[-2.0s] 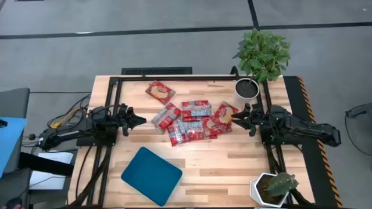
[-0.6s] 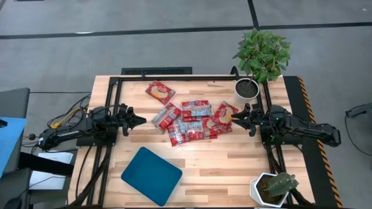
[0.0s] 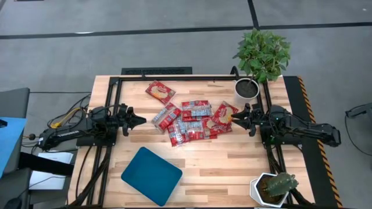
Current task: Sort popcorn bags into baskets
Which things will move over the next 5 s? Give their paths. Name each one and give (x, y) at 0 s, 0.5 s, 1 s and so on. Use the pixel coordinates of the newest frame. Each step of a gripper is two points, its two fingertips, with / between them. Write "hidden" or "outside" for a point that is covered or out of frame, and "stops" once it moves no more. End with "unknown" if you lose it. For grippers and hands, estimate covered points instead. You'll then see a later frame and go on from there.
red popcorn bag: (166, 117) (166, 117) (166, 117) (166, 117) (166, 117) (168, 117) (163, 125) (149, 143) (145, 166) stops
robot's left gripper: (146, 120)/(146, 121) (146, 112)/(146, 113) (137, 95)/(136, 97) (157, 104)/(163, 110) (169, 111)/(175, 118) (170, 117)/(170, 118) (169, 116)/(169, 116) (156, 142)/(156, 142) (151, 165)/(151, 165) (152, 165)/(152, 165) (149, 161)/(156, 165)
robot's right gripper: (233, 120)/(232, 116) (232, 118)/(232, 113) (234, 111)/(233, 109) stops

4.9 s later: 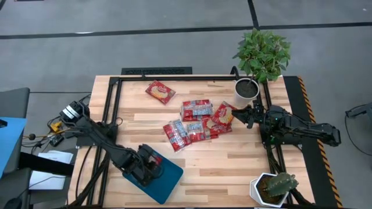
red popcorn bag: (160, 92) (160, 92) (160, 92) (160, 92) (162, 101) (163, 109) (164, 118) (168, 134) (167, 135) (168, 133) (172, 129)
robot's left gripper: (148, 162)/(155, 166) (155, 131)/(162, 136) (159, 92)/(165, 96) (160, 91)/(166, 95) (160, 99)/(163, 102) (164, 103)/(164, 103) (166, 114)/(166, 114) (167, 122)/(167, 124) (172, 123)/(169, 132) (170, 128)/(168, 132) (171, 125)/(171, 125)

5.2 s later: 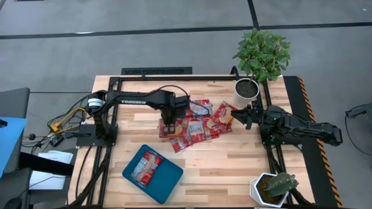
red popcorn bag: (173, 128) (162, 145) (162, 158) (162, 170) (164, 176) (163, 178) stops
robot's left gripper: (172, 122)/(172, 122) (159, 138)/(159, 138) (151, 158)/(151, 158) (155, 173)/(155, 173) (158, 177)/(158, 177) (157, 178)/(162, 181) (167, 150)/(174, 156) (181, 131)/(180, 139) (181, 133)/(178, 140) (174, 134)/(173, 136) (174, 132)/(174, 132)

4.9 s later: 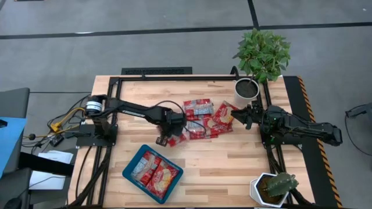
red popcorn bag: (176, 132) (173, 134) (157, 148) (148, 158) (147, 162) (145, 165) stops
robot's left gripper: (172, 133)/(172, 133) (170, 132)/(170, 132) (154, 152)/(154, 152) (143, 162)/(143, 162) (146, 166)/(146, 166) (144, 165)/(148, 166) (165, 154)/(169, 158) (165, 162)/(165, 163) (156, 161)/(156, 161) (157, 161)/(157, 161) (182, 122)/(186, 127)

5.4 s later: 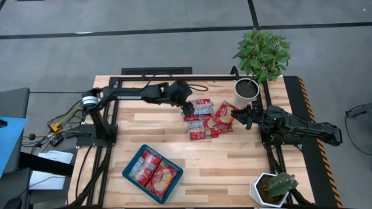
red popcorn bag: (198, 107) (199, 107) (199, 107) (194, 107) (194, 107) (193, 107) (193, 107) (191, 110) stops
robot's left gripper: (188, 98)/(193, 105) (195, 103)/(198, 110) (193, 109)/(193, 110) (197, 105)/(197, 105) (200, 103)/(201, 107) (192, 100)/(196, 110) (188, 108)/(189, 110) (192, 110)/(192, 110) (191, 111)/(192, 112) (175, 111)/(180, 118) (156, 109)/(166, 115)

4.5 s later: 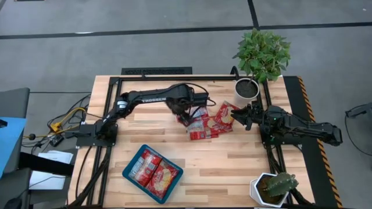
red popcorn bag: (190, 111) (190, 111) (190, 111) (190, 111) (190, 111) (190, 111) (189, 111) (188, 111) (183, 127) (169, 151) (159, 168)
robot's left gripper: (175, 111)/(180, 118) (156, 109)/(166, 115) (169, 115)/(176, 117) (169, 101)/(174, 101) (158, 109)/(167, 106) (173, 117)/(181, 114) (179, 116)/(184, 113) (182, 112)/(182, 112) (179, 121)/(179, 121) (163, 146)/(163, 146) (158, 161)/(158, 161)

